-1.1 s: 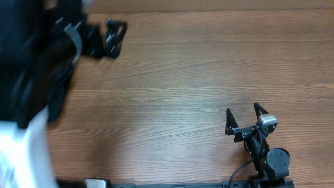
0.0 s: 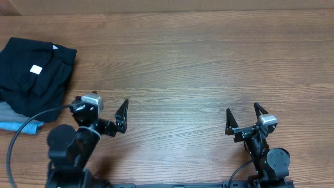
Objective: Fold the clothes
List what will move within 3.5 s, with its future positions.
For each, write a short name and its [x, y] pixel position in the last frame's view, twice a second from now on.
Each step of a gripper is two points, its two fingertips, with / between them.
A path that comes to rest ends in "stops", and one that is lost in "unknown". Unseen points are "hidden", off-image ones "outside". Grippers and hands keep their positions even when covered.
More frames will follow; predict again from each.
robot's left gripper: [95, 93]/[125, 99] [98, 101]/[126, 105] [97, 109]/[124, 112] [91, 110]/[119, 111] [87, 111]/[115, 110] stops

